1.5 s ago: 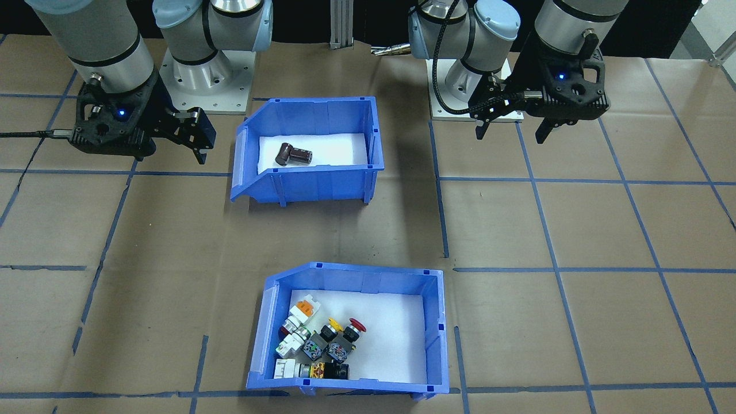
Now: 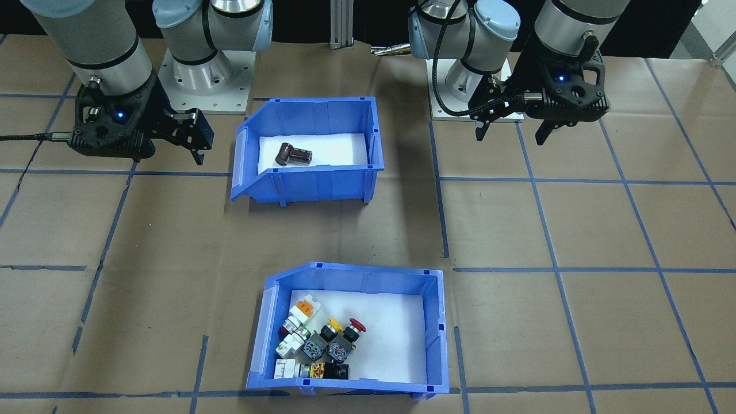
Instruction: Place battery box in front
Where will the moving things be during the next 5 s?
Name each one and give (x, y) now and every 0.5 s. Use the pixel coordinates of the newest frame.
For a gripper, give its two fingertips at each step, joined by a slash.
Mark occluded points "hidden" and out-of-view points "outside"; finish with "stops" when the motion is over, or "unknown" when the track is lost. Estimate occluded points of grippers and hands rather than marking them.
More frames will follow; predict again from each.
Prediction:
blue bin with black batteries: (308, 149) (308, 149) (308, 149) (308, 149) (308, 149) (308, 149) (308, 149) (308, 149) (308, 149) (312, 150) (326, 153)
blue bin with colorful push buttons: (350, 329) (350, 329) (350, 329) (350, 329) (350, 329) (350, 329) (350, 329) (348, 329) (346, 328) (336, 330) (298, 341)
robot's left gripper: (537, 142)/(481, 138) (535, 142)/(479, 139) (520, 124)/(471, 130) (464, 85)/(441, 108) (400, 59)/(391, 90) (372, 64)/(371, 95) (344, 76)/(342, 105) (328, 92)/(327, 119) (324, 112)/(324, 122) (316, 119)/(316, 119) (330, 118)/(330, 118)
robot's right gripper: (201, 161)/(143, 160) (201, 170)/(141, 179) (201, 198)/(141, 221) (228, 215)/(179, 254) (303, 227)/(279, 276) (359, 243)/(348, 290) (378, 256)/(370, 300) (382, 268)/(377, 299) (378, 281)/(378, 283) (371, 278)/(371, 278) (333, 281)/(333, 281)

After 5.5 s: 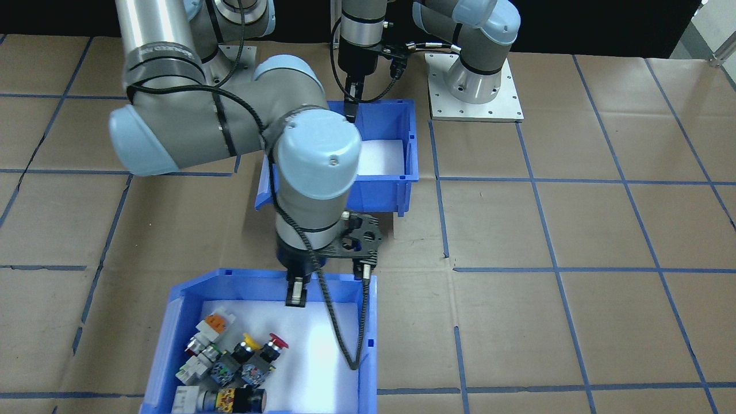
blue bin with black batteries: (339, 155) (362, 229) (372, 283) (357, 299) (342, 316) (337, 322) stops
blue bin with colorful push buttons: (263, 351) (154, 312) (85, 280) (86, 257) (88, 235) (111, 218) (146, 205) (181, 192) (225, 189) (269, 186) (307, 184)
robot's left gripper: (373, 133)/(373, 133) (404, 180)/(404, 180) (374, 247)/(374, 247) (352, 256)/(346, 290) (353, 259)/(349, 301) (393, 224)/(389, 270) (509, 180)/(470, 209) (544, 160)/(484, 163) (544, 155)/(481, 146) stops
robot's right gripper: (248, 289)/(248, 289) (140, 255)/(140, 255) (102, 223)/(102, 223) (99, 188)/(99, 188) (106, 183)/(106, 183) (120, 172)/(120, 172) (147, 159)/(147, 159) (204, 150)/(204, 150) (247, 139)/(247, 139) (292, 138)/(292, 138) (321, 145)/(321, 145)

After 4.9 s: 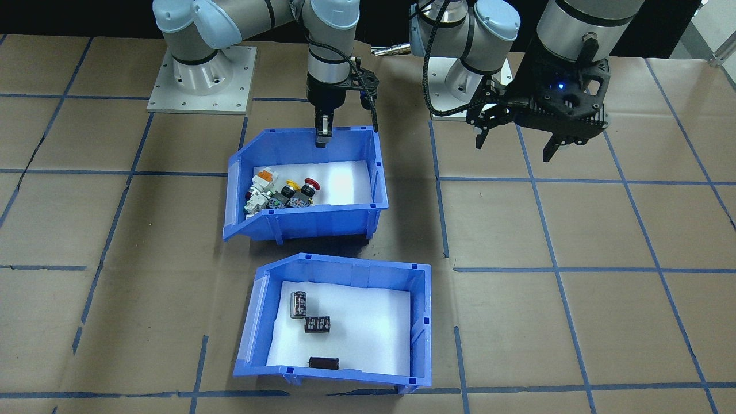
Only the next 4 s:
robot's right gripper: (320, 144)/(320, 144) (322, 146)/(322, 147) (323, 129)/(322, 157) (313, 125)/(308, 152) (278, 121)/(258, 151) (226, 128)/(173, 147) (202, 180)/(139, 183) (183, 202)/(124, 198) (193, 183)/(135, 178)

